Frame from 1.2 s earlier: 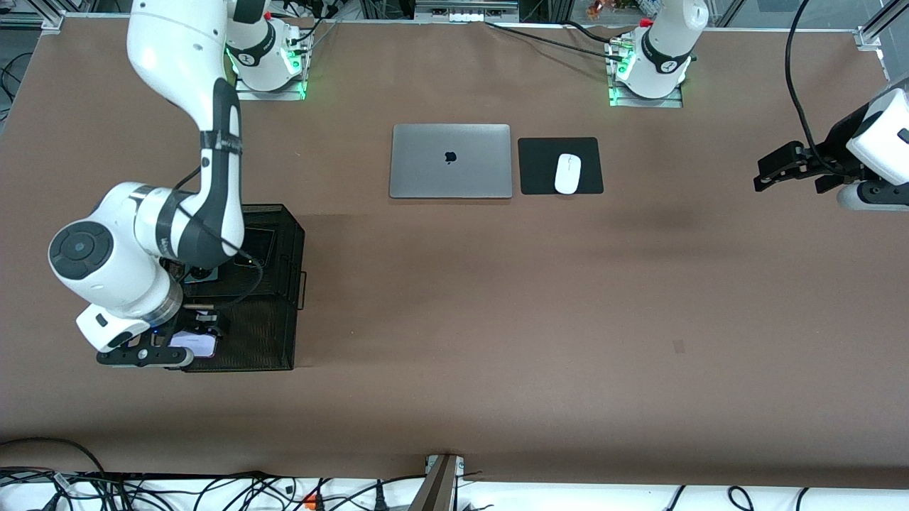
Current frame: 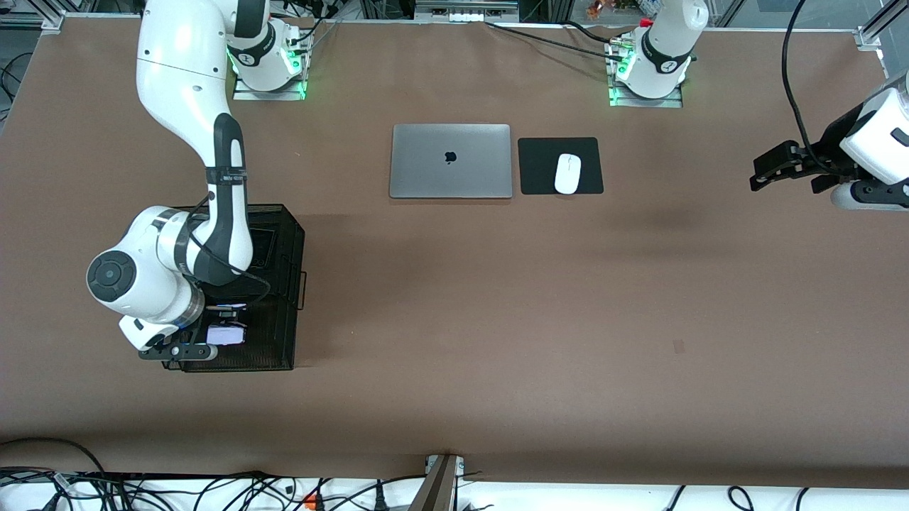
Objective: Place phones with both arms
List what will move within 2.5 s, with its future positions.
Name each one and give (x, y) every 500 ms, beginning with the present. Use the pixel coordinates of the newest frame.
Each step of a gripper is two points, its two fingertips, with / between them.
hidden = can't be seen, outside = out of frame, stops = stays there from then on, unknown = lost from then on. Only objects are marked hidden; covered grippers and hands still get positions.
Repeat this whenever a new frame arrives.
robot's right gripper: (205, 325)/(245, 325) (182, 310)/(223, 311) (97, 250)/(139, 253) (87, 252)/(134, 258) (57, 261)/(109, 264) (64, 248)/(114, 253)

